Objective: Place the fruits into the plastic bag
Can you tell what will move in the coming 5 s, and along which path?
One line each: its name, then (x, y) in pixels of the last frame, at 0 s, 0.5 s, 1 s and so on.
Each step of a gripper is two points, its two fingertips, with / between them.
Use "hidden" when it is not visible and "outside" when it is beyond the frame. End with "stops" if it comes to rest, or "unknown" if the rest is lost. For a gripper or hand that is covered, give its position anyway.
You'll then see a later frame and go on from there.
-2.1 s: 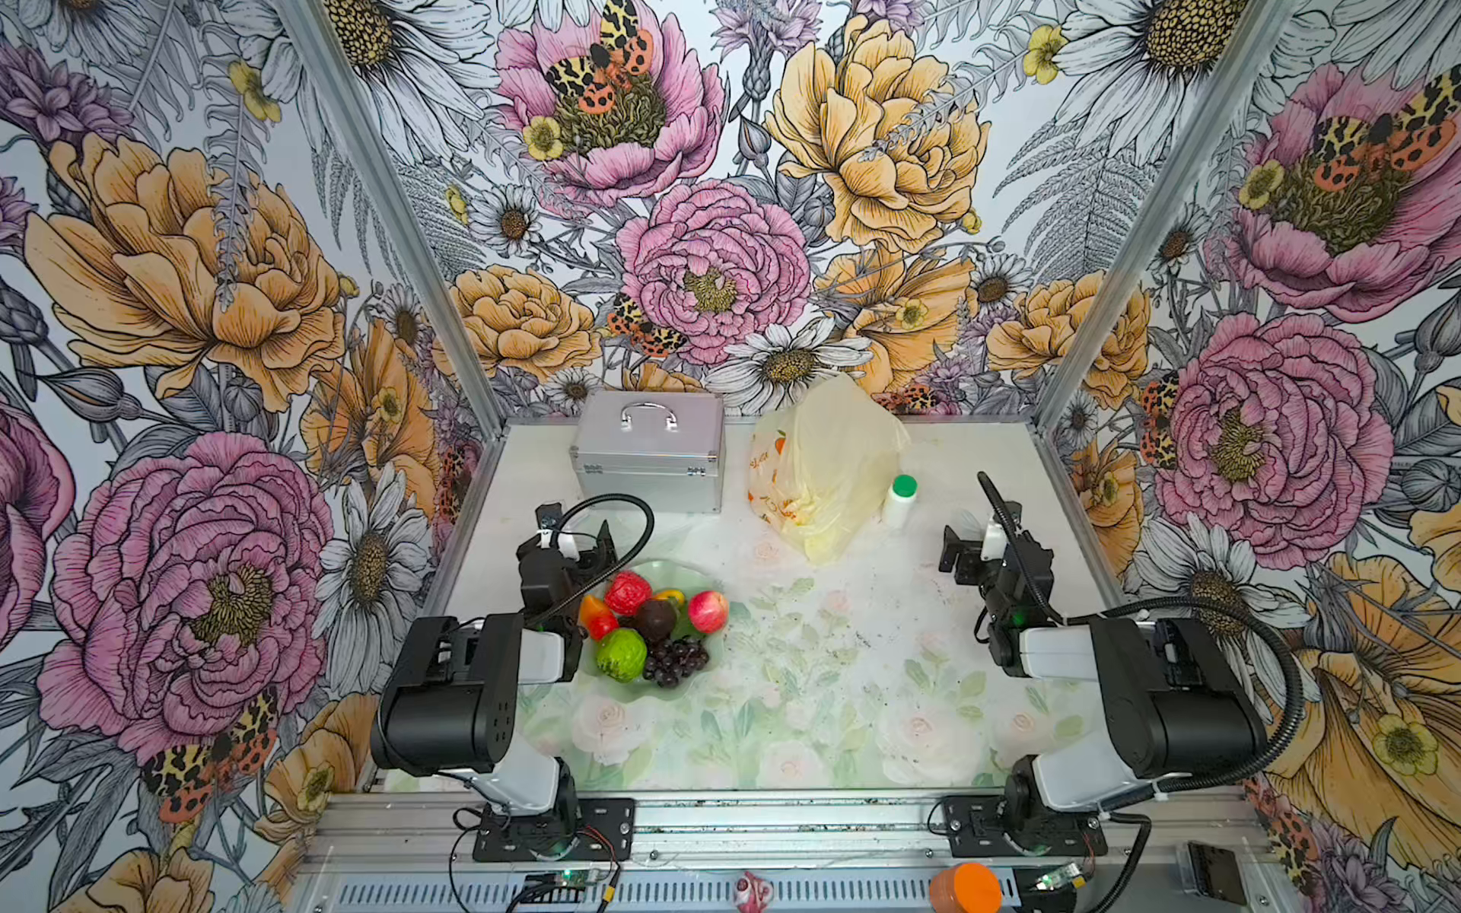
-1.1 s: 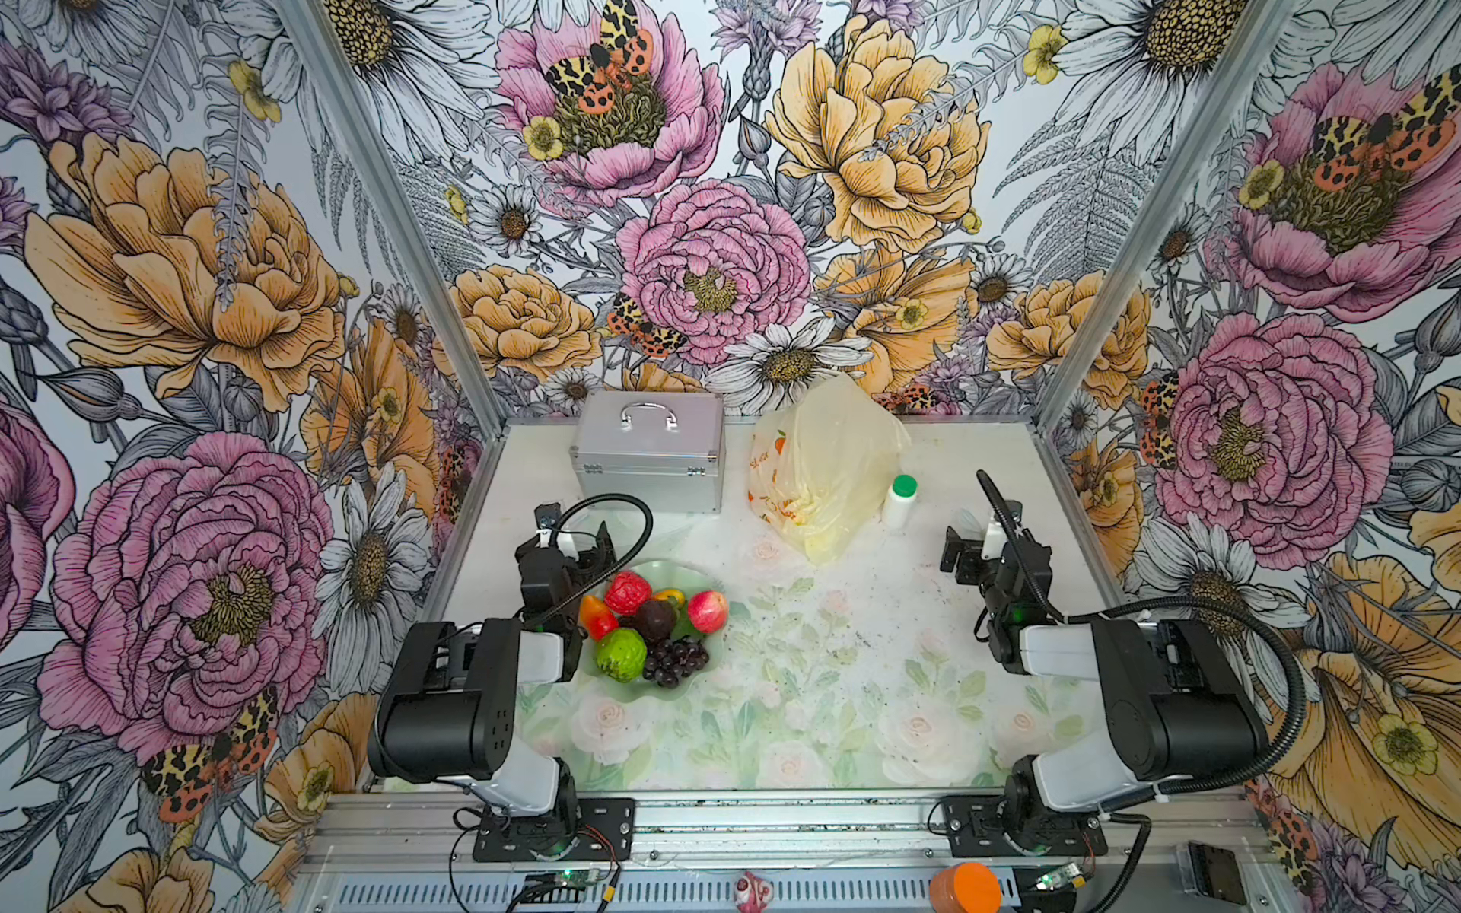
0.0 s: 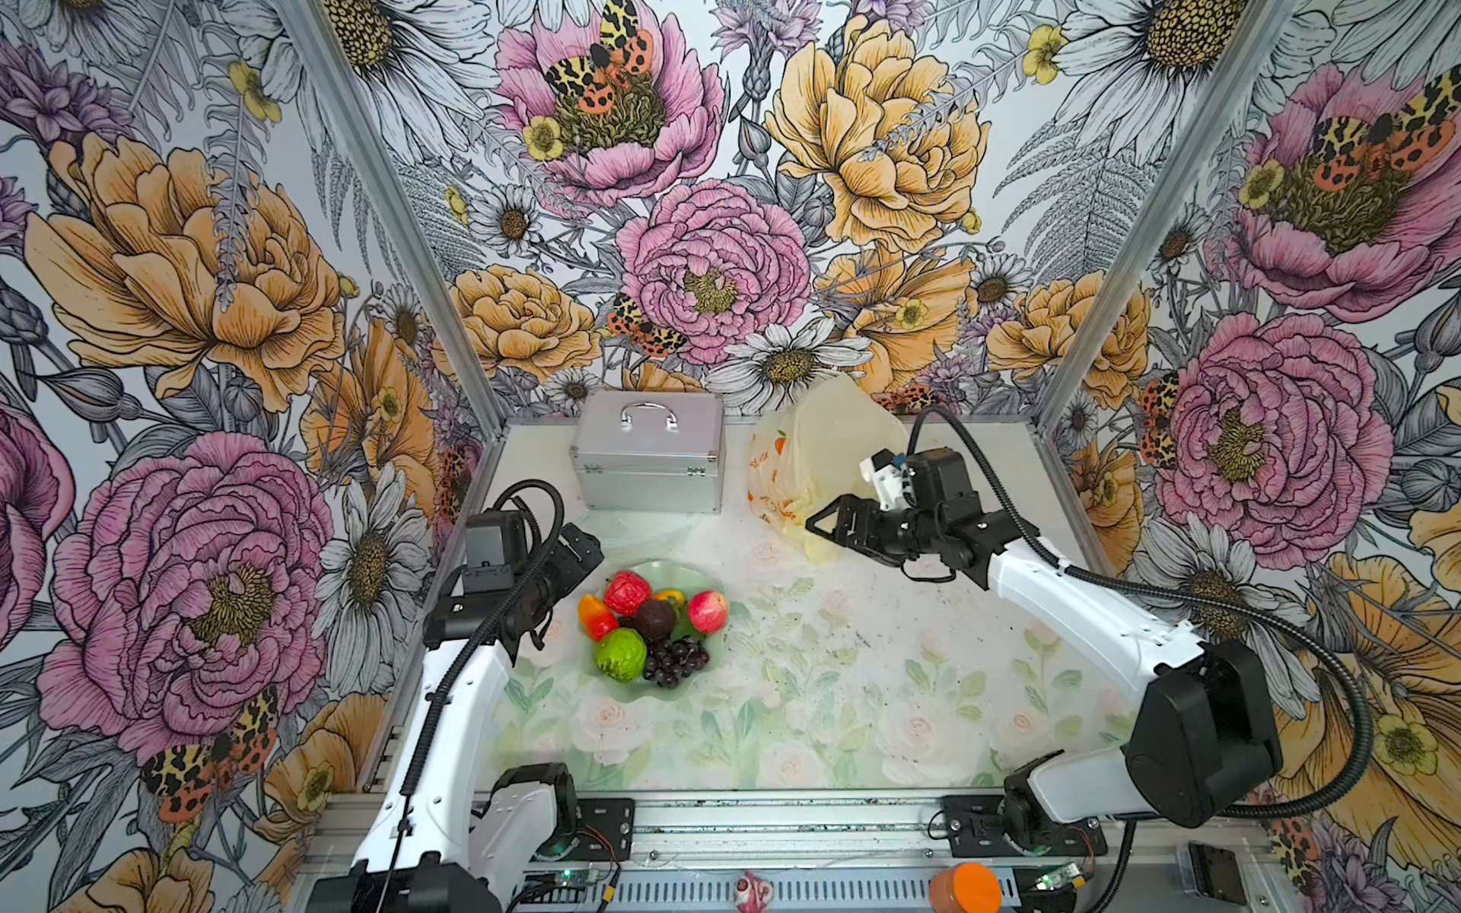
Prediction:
pale green bowl of fruit: (653, 625) (653, 625) (653, 625) (660, 626) (682, 632) (703, 637) (714, 638) (721, 640) (728, 641) stops
red apple: (708, 609) (708, 609) (708, 609) (715, 613) (736, 628) (754, 646) (762, 656) (766, 668) (769, 678) stops
robot's left gripper: (554, 586)/(597, 542) (562, 611)/(599, 564) (570, 617)/(606, 571) (588, 612)/(622, 569) (620, 611)/(656, 572) (649, 610)/(686, 572) (681, 599)/(718, 565) (702, 574)/(739, 541) (640, 602)/(677, 566) (645, 639)/(671, 611) (665, 641)/(687, 618)
robot's right gripper: (809, 524)/(846, 541) (763, 574)/(801, 590) (729, 583)/(769, 598) (716, 581)/(756, 598) (718, 588)/(758, 605) (731, 602)/(772, 619) (740, 606)/(781, 623) (773, 605)/(814, 625) (775, 613)/(809, 629) (771, 629)/(801, 640) (774, 630)/(798, 640)

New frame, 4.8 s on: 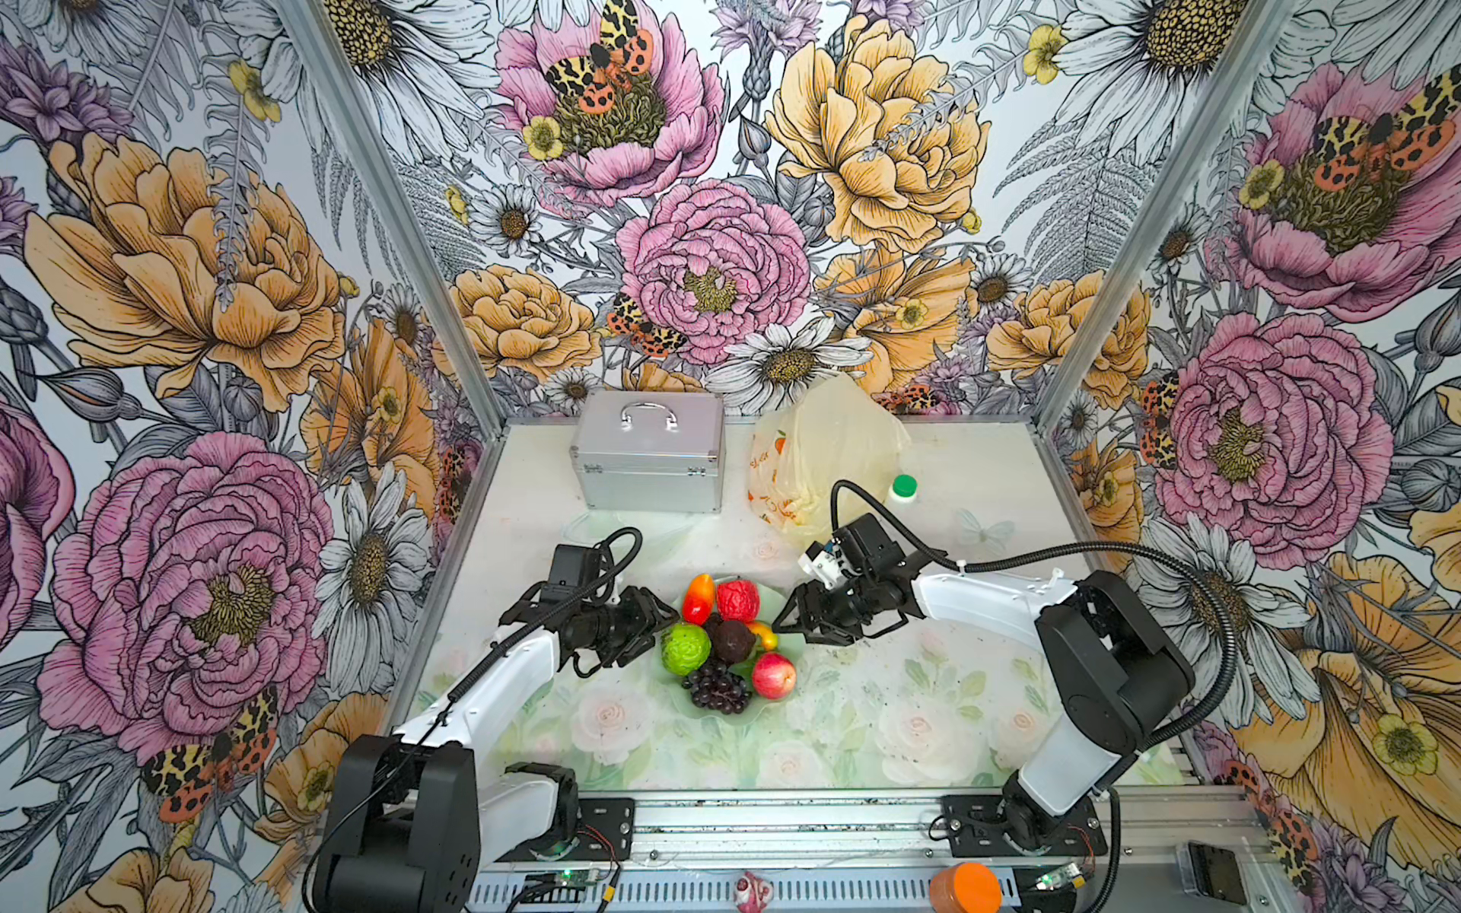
pale green bowl of fruit: (730, 641) (741, 647) (761, 655) (782, 661) stops
pale yellow plastic bag: (824, 466) (824, 466) (824, 466) (824, 466) (824, 466) (824, 466) (824, 466) (816, 459) (817, 431) (796, 374) (803, 423)
red apple: (774, 676) (785, 683) (800, 695) (816, 703) stops
robot's left gripper: (657, 640)/(679, 617) (682, 639)/(702, 618) (707, 633)/(726, 615) (731, 627)/(752, 611) (714, 621)/(738, 601) (677, 601)/(702, 576) (658, 583)/(683, 556) (643, 586)/(668, 557) (642, 561)/(667, 532) (625, 493)/(646, 459) (629, 444)/(636, 405)
robot's right gripper: (773, 630)/(798, 640) (780, 635)/(801, 643) (799, 640)/(820, 648) (825, 643)/(848, 654) (849, 637)/(877, 652) (848, 514)/(884, 535) (828, 494)/(864, 513) (833, 486)/(837, 488) (838, 447)/(839, 447) (854, 455)/(855, 454) (921, 446)/(922, 445)

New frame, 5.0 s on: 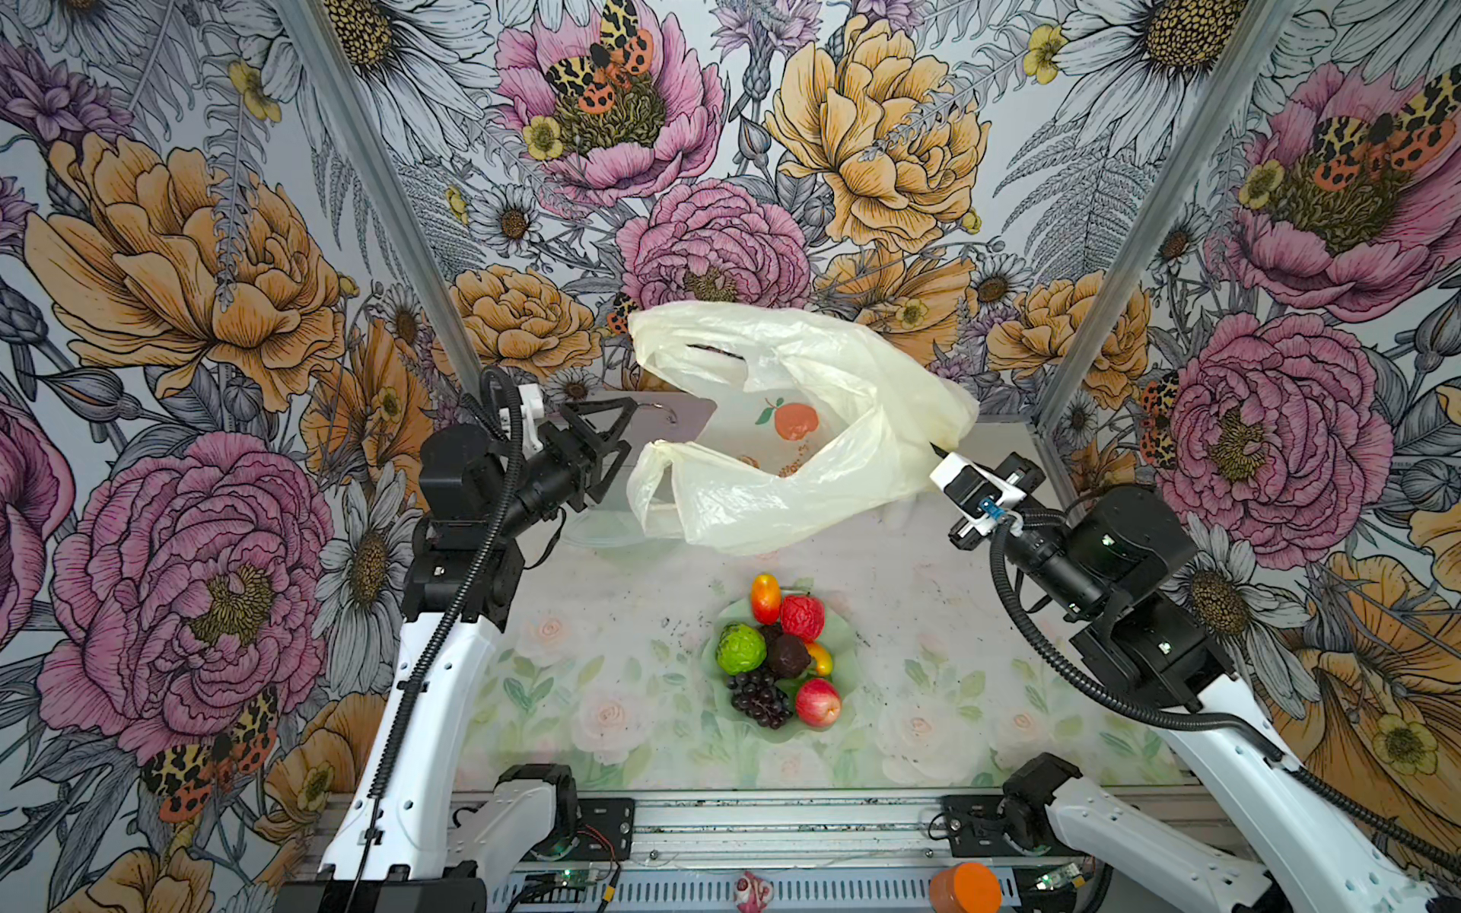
pale yellow plastic bag: (804, 427) (815, 456) (799, 481) (786, 501) (783, 512) (764, 511) (683, 492) (687, 478) (722, 468) (770, 464) (770, 511)
robot's left gripper: (629, 444)/(635, 404) (612, 445)/(619, 404) (576, 435)/(644, 486) (619, 426)/(671, 485) (657, 451)/(659, 453) (651, 415)/(653, 416) (649, 379)/(651, 378) (686, 345)/(688, 345) (708, 345)/(710, 345) (716, 375)/(718, 374) (741, 407)/(743, 407)
robot's right gripper: (924, 446)/(926, 445) (925, 445)/(926, 444) (908, 459)/(910, 457) (901, 467)/(903, 466) (900, 474)/(901, 473) (918, 465)/(980, 434) (963, 438)/(1007, 453) (833, 508)/(866, 516) (788, 520)/(826, 530) (836, 357)/(872, 380) (862, 544)/(916, 565)

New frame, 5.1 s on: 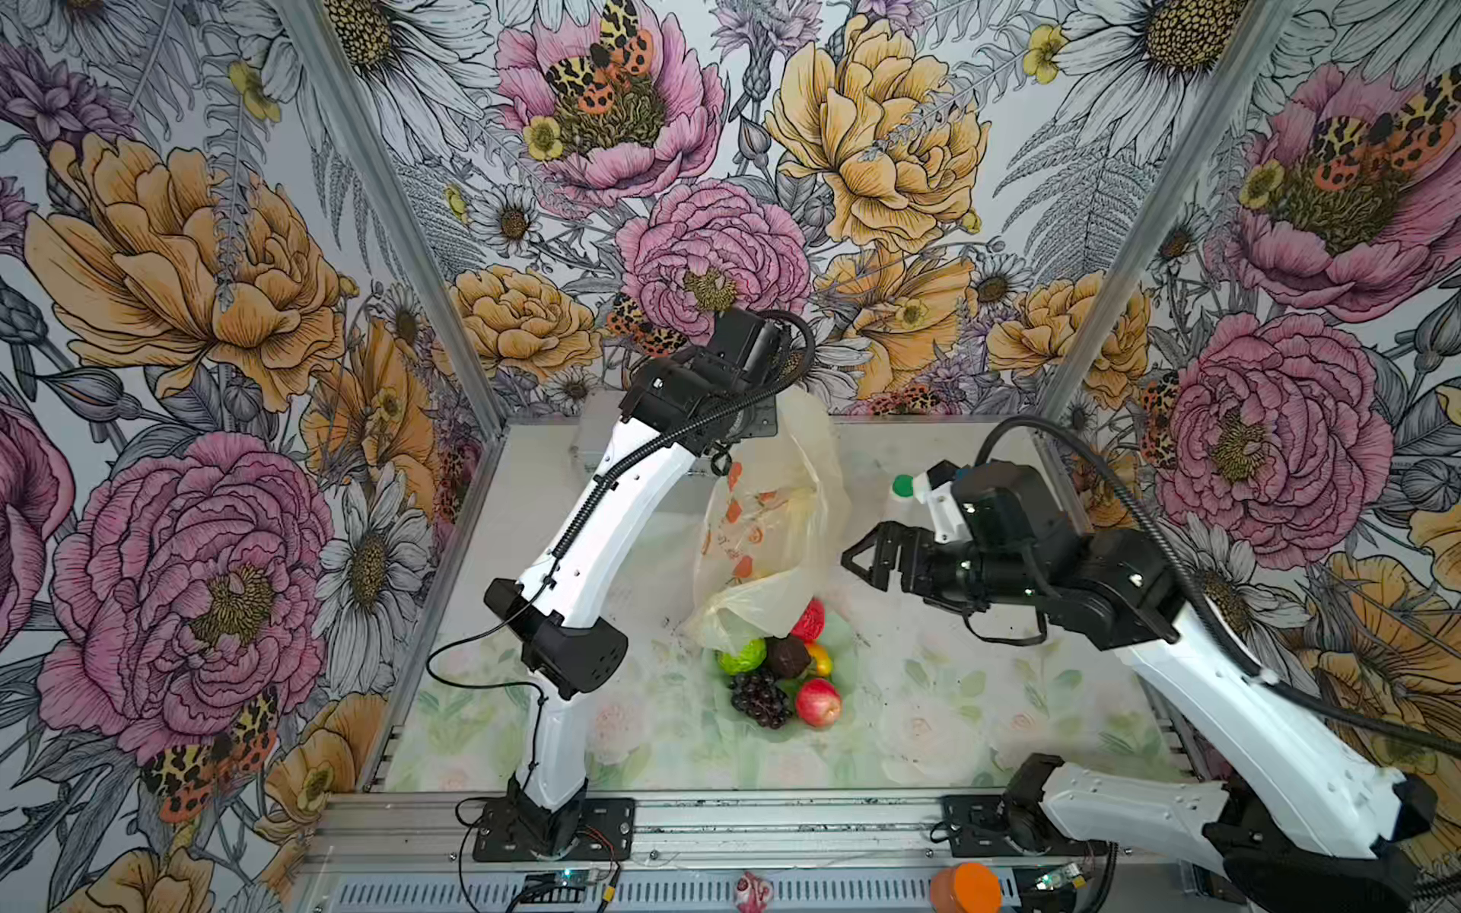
pale yellow plastic bag: (769, 518) (772, 518) (772, 517) (772, 516) (772, 510) (774, 468) (801, 388) (829, 292) (802, 433) (842, 348) (655, 513)
robot's left gripper: (745, 410)/(747, 410) (756, 415)/(758, 415) (758, 417)/(760, 417) (758, 420)/(760, 420) (760, 423)/(763, 423) (726, 403)/(728, 403) (659, 391)/(661, 390) (696, 379)/(699, 379) (669, 405)/(671, 405) (673, 338)/(677, 339) (695, 527)/(698, 528)
robot's right gripper: (845, 558)/(902, 578) (784, 569)/(844, 599) (736, 574)/(771, 643) (713, 579)/(746, 645) (725, 578)/(742, 616) (800, 535)/(800, 536) (868, 386)/(869, 386) (938, 370)/(939, 370) (904, 378)/(905, 378) (1004, 222)/(1005, 222) (770, 407)/(771, 406)

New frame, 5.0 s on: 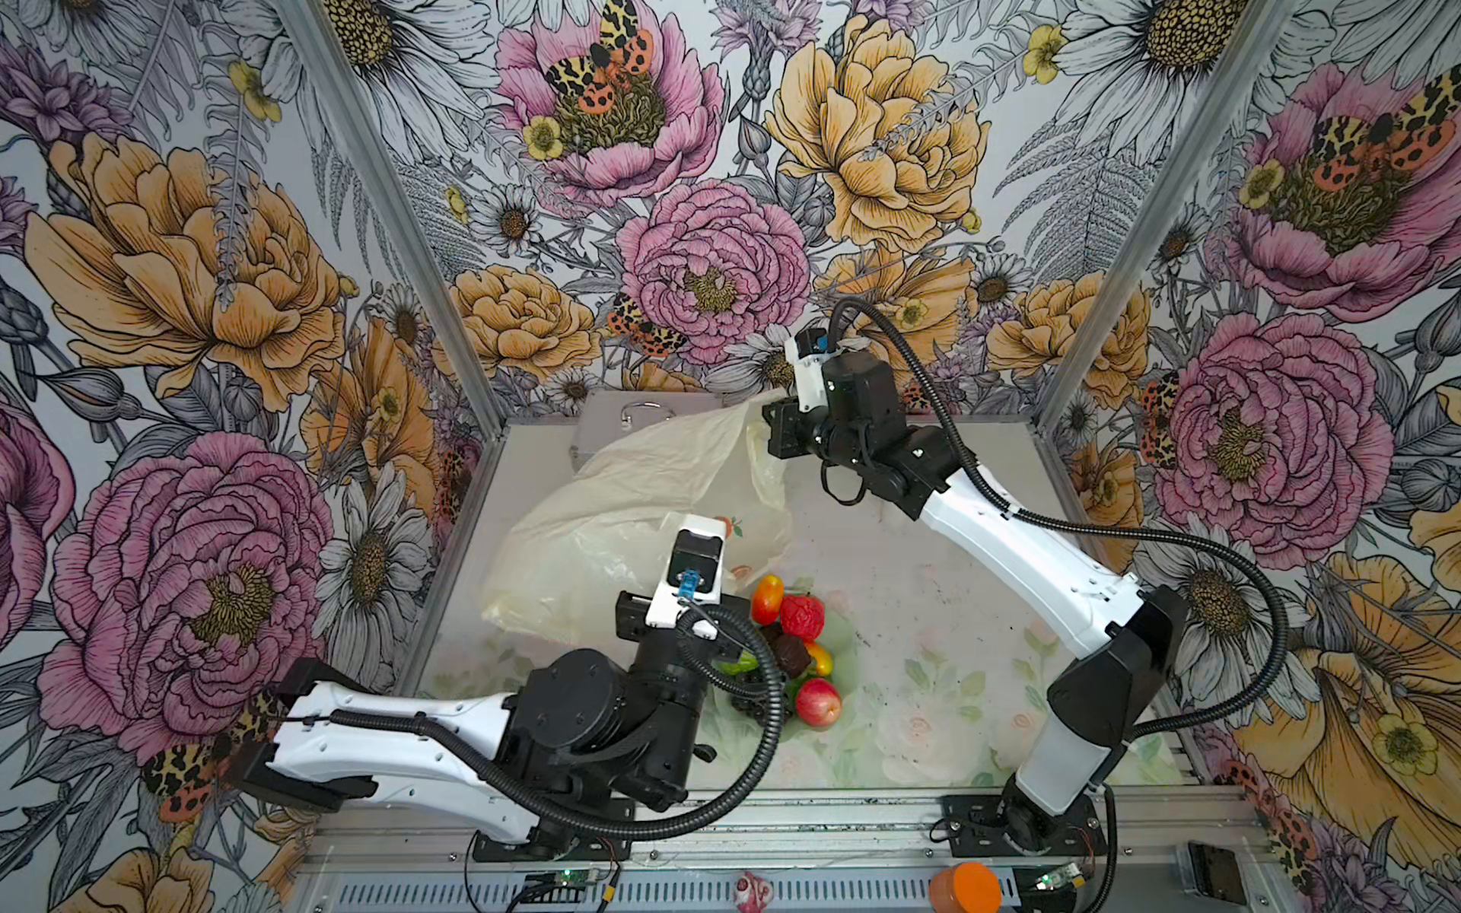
pale yellow plastic bag: (642, 525) (696, 498) (753, 233) (643, 377) (687, 492) (707, 514) (721, 512) (738, 509) stops
robot's left gripper: (704, 528)/(707, 529) (721, 358)/(724, 358) (578, 247)/(581, 247) (573, 520)/(575, 520) (587, 557)/(589, 556) (612, 575)/(614, 574) (641, 559)/(643, 559) (648, 560)/(650, 559) stops
robot's right gripper: (768, 408)/(769, 408) (783, 390)/(784, 390) (906, 125)/(908, 125) (777, 440)/(779, 440) (782, 406)/(783, 406) (775, 435)/(796, 438) (870, 430)/(910, 441) (880, 526)/(920, 533) (833, 622)/(876, 605) (805, 681)/(846, 649) (800, 704)/(839, 670)

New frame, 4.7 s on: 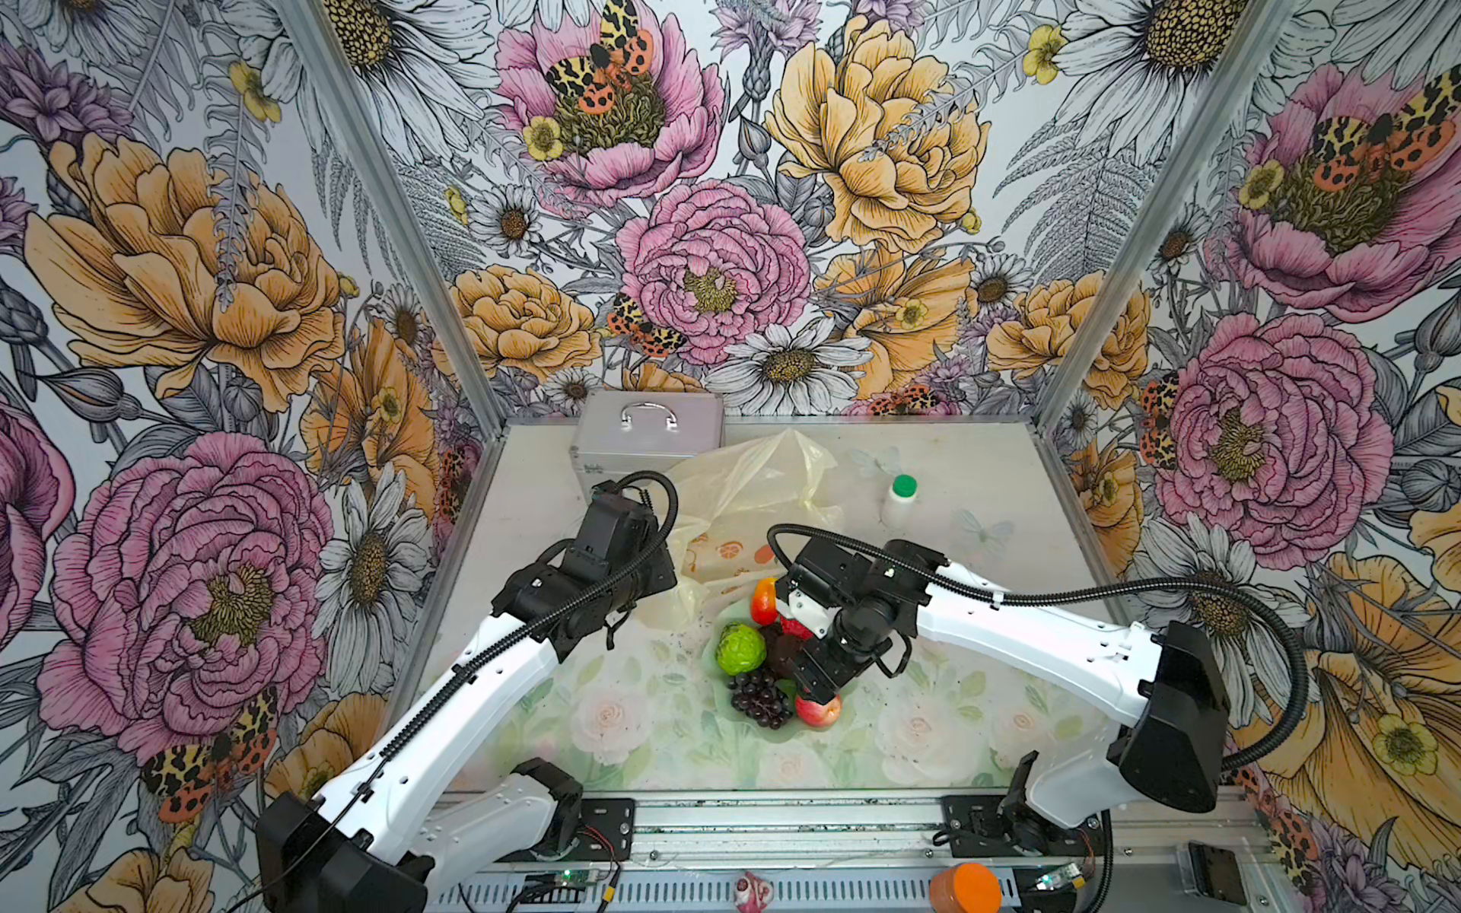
red apple: (817, 703) (817, 703) (817, 703) (816, 700) (809, 686) (802, 672) (797, 628) (793, 563) (789, 531) (753, 520) (737, 524)
robot's right gripper: (802, 693)/(843, 659) (801, 709)/(840, 675) (799, 715)/(836, 684) (800, 713)/(830, 689) (798, 705)/(829, 684) (789, 689)/(819, 677) (783, 625)/(806, 625) (778, 558)/(801, 560) (778, 528)/(808, 528) (737, 517)/(767, 517) (719, 530)/(748, 533)

